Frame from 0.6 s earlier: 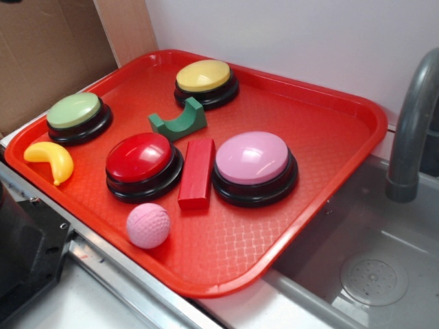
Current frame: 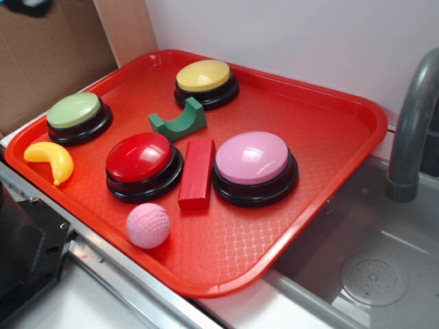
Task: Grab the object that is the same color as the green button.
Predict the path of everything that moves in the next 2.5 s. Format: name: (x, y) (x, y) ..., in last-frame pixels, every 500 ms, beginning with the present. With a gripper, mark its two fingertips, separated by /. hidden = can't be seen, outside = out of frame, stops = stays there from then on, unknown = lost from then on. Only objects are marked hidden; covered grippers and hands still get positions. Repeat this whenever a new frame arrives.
green arch block: (178, 121) (178, 121) (178, 121) (178, 121) (172, 110) (164, 95)
robot's right gripper: (9, 4)/(45, 13) (103, 47)/(138, 55) (146, 95)/(183, 105) (166, 120)/(202, 132) (178, 124)/(206, 132) (164, 109)/(193, 118)

